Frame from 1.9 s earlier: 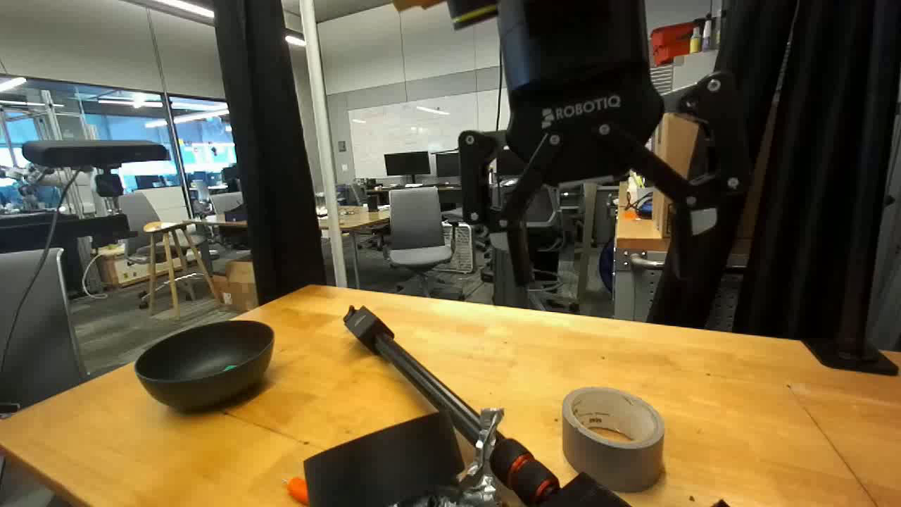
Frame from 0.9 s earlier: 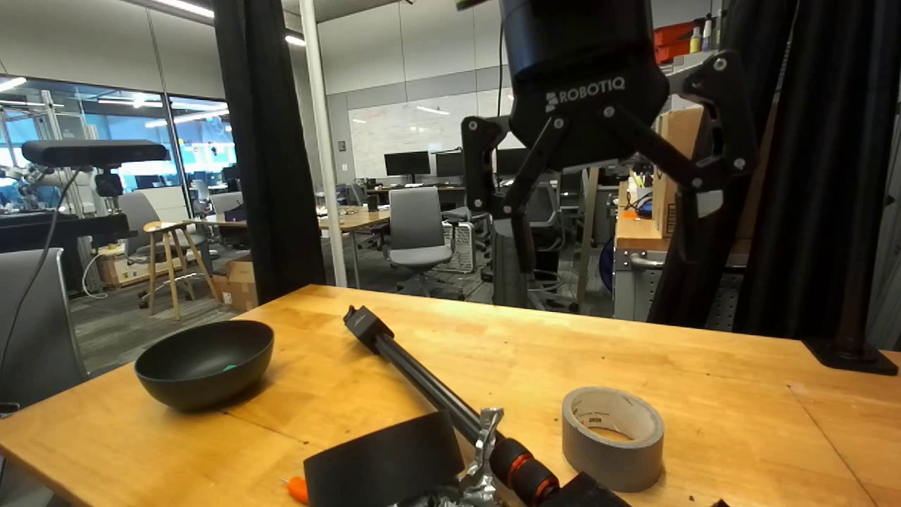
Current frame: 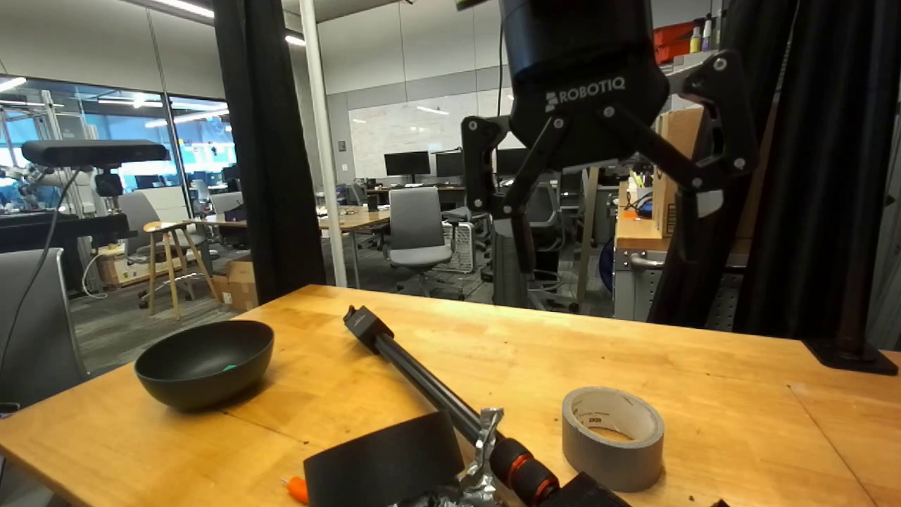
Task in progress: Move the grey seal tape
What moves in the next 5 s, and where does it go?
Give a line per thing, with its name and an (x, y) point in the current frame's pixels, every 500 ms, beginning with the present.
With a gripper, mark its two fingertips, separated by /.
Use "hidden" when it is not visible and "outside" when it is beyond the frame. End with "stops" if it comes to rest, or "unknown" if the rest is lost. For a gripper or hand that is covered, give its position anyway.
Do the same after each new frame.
grey tape roll: (612, 438) (612, 438) (612, 438) (612, 438) (612, 438) (612, 438) (612, 438) (612, 438) (612, 438) (612, 432) (607, 402)
gripper: (691, 258)/(540, 271) (691, 258)/(540, 271) (691, 258)/(540, 271) (691, 258)/(540, 271) (664, 244)/(527, 261) (634, 229)/(527, 248) (608, 305)/(520, 311) (598, 377)/(515, 374) (617, 419)/(532, 407) (600, 440)/(556, 433) (583, 436)/(571, 435)

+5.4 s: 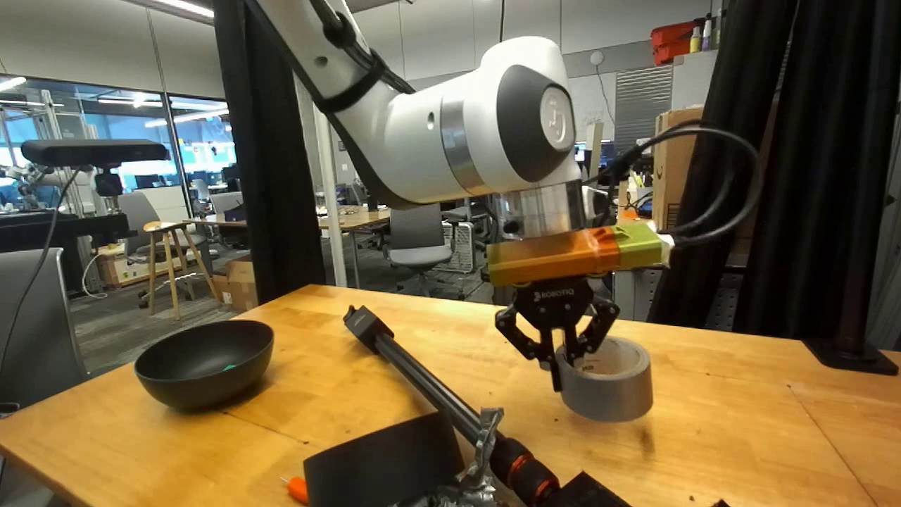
grey tape roll: (604, 379) (517, 296) (453, 276) (390, 262) (371, 289) (327, 324) (285, 345) (301, 361) (318, 376) (328, 388) (338, 400)
gripper: (571, 387)/(560, 389) (491, 306)/(482, 309) (411, 281)/(402, 285) (365, 272)/(355, 275) (350, 303)/(339, 306) (297, 337)/(286, 341) (249, 355)/(236, 358) (271, 370)/(260, 374) (295, 402)/(284, 405) (317, 407)/(304, 411) (324, 409)/(294, 417)

